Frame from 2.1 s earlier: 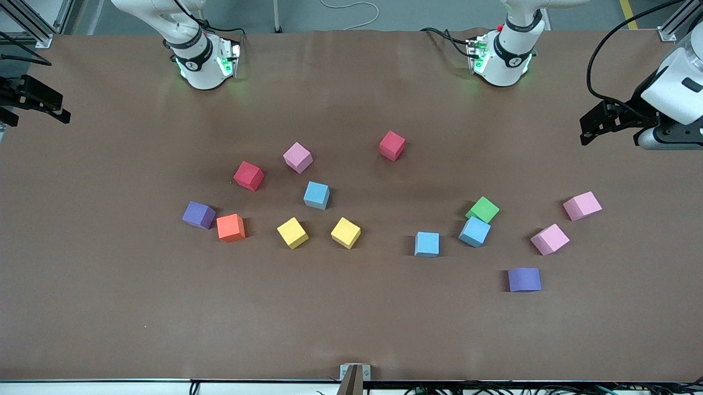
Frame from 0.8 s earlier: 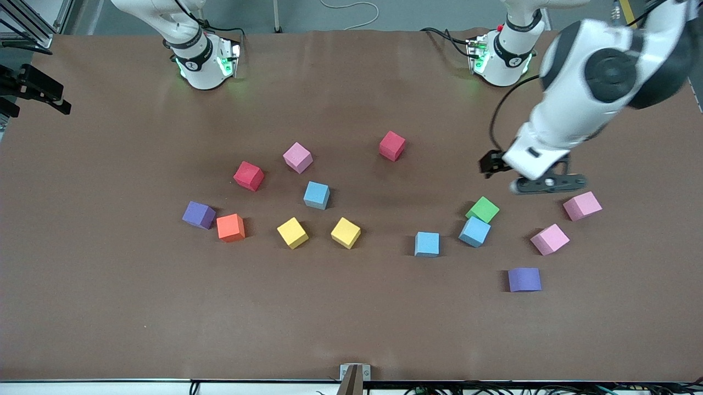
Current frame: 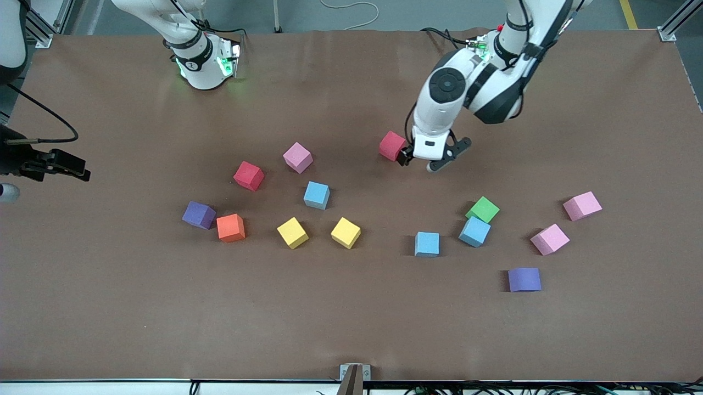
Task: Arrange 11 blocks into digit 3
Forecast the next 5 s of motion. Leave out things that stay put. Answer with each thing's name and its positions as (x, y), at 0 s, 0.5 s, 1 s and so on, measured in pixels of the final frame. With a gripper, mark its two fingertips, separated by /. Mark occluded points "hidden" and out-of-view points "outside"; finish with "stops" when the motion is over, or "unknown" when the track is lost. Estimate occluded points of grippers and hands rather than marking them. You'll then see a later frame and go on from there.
red cube: (392, 145) (392, 145) (392, 145) (390, 147) (387, 151) (370, 156) (355, 153) (353, 151) stops
pink cube: (298, 157) (298, 157) (298, 157) (298, 157) (298, 157) (298, 157) (298, 157) (297, 157) (275, 160) (264, 154) (264, 154)
robot's left gripper: (406, 163)/(429, 146) (390, 159)/(406, 138) (388, 159)/(402, 137) (385, 156)/(399, 135) (383, 154)/(392, 141) (366, 159)/(376, 148) (343, 149)/(358, 145) stops
robot's right gripper: (44, 177)/(87, 177) (117, 165)/(153, 179) (181, 160)/(214, 177) (242, 157)/(269, 178) (268, 152)/(290, 170) (281, 149)/(302, 165) (287, 155)/(306, 168) (292, 158)/(304, 167) (266, 156)/(276, 169) (256, 151)/(264, 166) (257, 149)/(262, 164)

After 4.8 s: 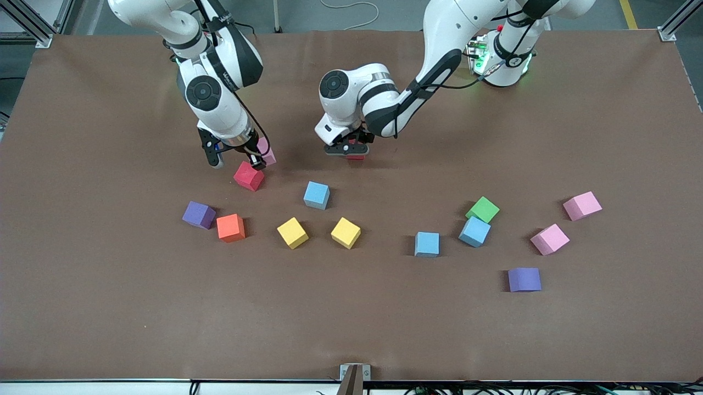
pink cube: (263, 154) (266, 155) (277, 158) (283, 159) (298, 157) (314, 153) (324, 154) (328, 151) (331, 149) stops
robot's left gripper: (348, 145)/(363, 145) (345, 146)/(361, 146) (344, 146)/(363, 145) (336, 147)/(363, 146) (359, 175)/(391, 168) (434, 235)/(467, 227) (437, 251)/(468, 248) (419, 253)/(449, 251) (415, 252)/(444, 251) (413, 252)/(441, 252) (414, 249)/(431, 245)
robot's right gripper: (256, 149)/(262, 164) (260, 150)/(265, 166) (271, 153)/(275, 169) (277, 154)/(279, 169) (294, 153)/(294, 169) (312, 148)/(311, 162) (322, 149)/(321, 164) (326, 147)/(327, 162) (328, 145)/(328, 160) stops

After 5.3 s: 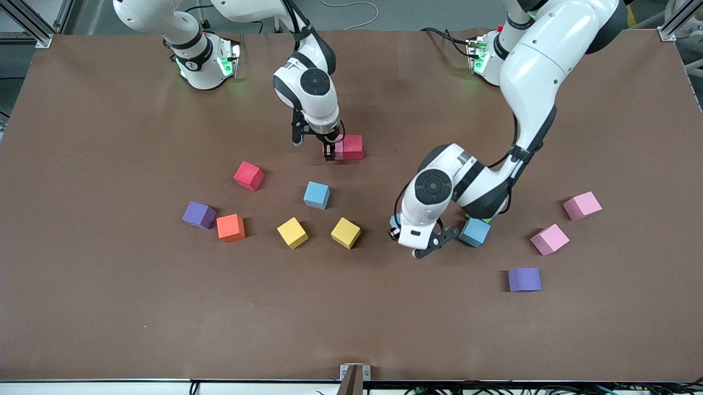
light blue cube: (403, 226) (396, 201) (387, 181) (380, 170) (378, 164) (379, 160) (376, 156) (373, 152) (373, 148) stops
light blue cube: (316, 195) (316, 195) (316, 195) (316, 195) (316, 195) (316, 195) (316, 195) (316, 195) (316, 195) (310, 200) (296, 209)
robot's left gripper: (401, 236)/(415, 227) (398, 210)/(406, 196) (393, 190)/(394, 175) (388, 180)/(385, 165) (384, 170)/(382, 156) (387, 168)/(384, 154) (383, 163)/(380, 149) (381, 160)/(378, 145) (382, 156)/(380, 142) stops
robot's right gripper: (331, 142)/(332, 157) (331, 138)/(331, 160) (330, 136)/(331, 159) (330, 126)/(331, 151) (307, 142)/(315, 167) (289, 171)/(312, 188) (295, 191)/(322, 200) (304, 192)/(330, 200) (308, 191)/(329, 198) (308, 196)/(323, 201) (284, 204)/(300, 209)

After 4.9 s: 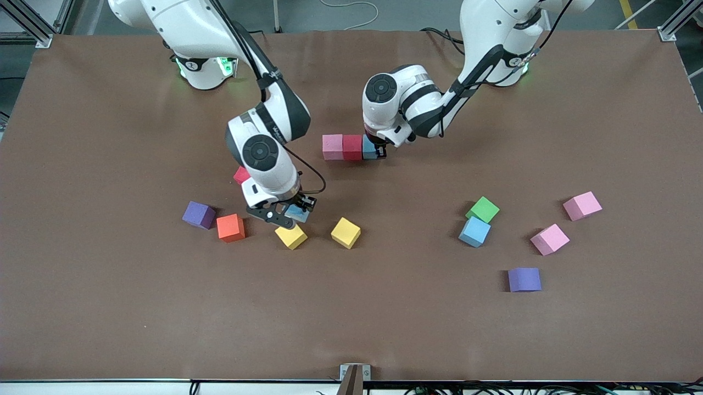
light blue cube: (299, 208) (287, 212) (288, 207) (289, 204) (290, 203) (297, 201) (314, 193) (325, 184) (329, 175) (333, 169) (333, 169)
robot's left gripper: (379, 154)/(377, 140) (378, 154)/(376, 140) (378, 154)/(376, 140) (378, 156)/(376, 142) (379, 161)/(375, 136) (374, 157)/(371, 131) (378, 167)/(378, 139) (436, 225)/(446, 194) (460, 248)/(483, 223) (475, 248)/(507, 231) (486, 246)/(519, 231)
robot's right gripper: (289, 203)/(304, 209) (278, 203)/(294, 208) (279, 200)/(296, 205) (279, 198)/(295, 203) (280, 198)/(296, 202) (285, 197)/(302, 200) (306, 189)/(323, 189) (317, 181)/(333, 180) (320, 173)/(335, 173) (324, 167)/(340, 167) (324, 167)/(339, 167)

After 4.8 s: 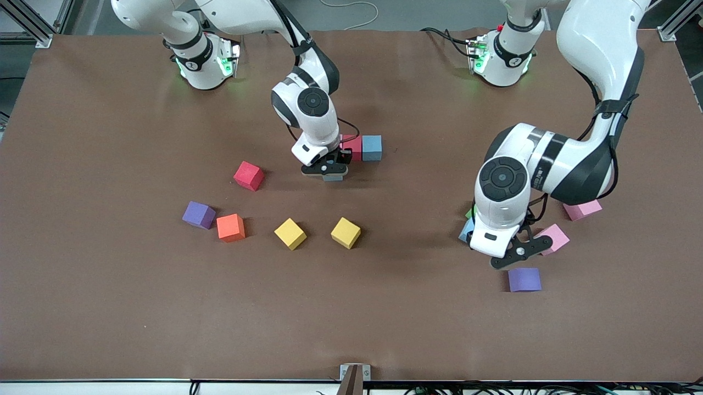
robot's left gripper: (483, 245)/(516, 230) (485, 245)/(519, 231) (485, 245)/(518, 231) (485, 245)/(519, 231) (487, 245)/(521, 231) (486, 244)/(520, 230) (493, 245)/(527, 234) (494, 254)/(527, 245) (487, 252)/(521, 249) (483, 246)/(516, 253) (470, 242)/(501, 252)
robot's right gripper: (324, 167)/(339, 167) (324, 167)/(340, 166) (324, 166)/(339, 166) (325, 162)/(340, 162) (325, 162)/(340, 162) (319, 161)/(345, 161) (309, 169)/(337, 170) (265, 195)/(294, 204) (271, 215)/(295, 231) (271, 226)/(294, 243) (276, 225)/(297, 241)

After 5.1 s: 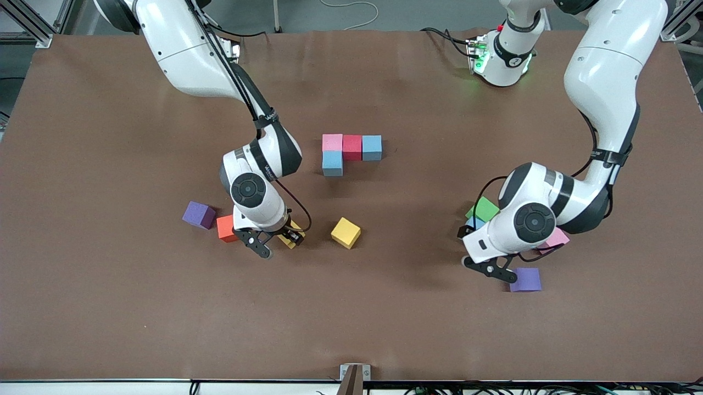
yellow cube: (290, 234) (305, 231) (322, 207) (329, 190) (330, 185) (332, 184) stops
light blue cube: (475, 232) hidden hidden hidden (464, 243) (467, 240) (472, 233) (472, 230) (477, 220) stops
robot's left gripper: (467, 239)/(497, 250) (462, 228)/(490, 241) (462, 231)/(481, 240) (460, 239)/(476, 244) (454, 252)/(472, 251) (463, 248)/(481, 246) (469, 239)/(488, 237) (469, 236)/(487, 234) (476, 226)/(494, 224) stops
robot's right gripper: (278, 226)/(296, 240) (295, 227)/(311, 233) (318, 202)/(335, 201) (318, 191)/(334, 189) (321, 188)/(337, 186) (323, 187)/(339, 185) stops

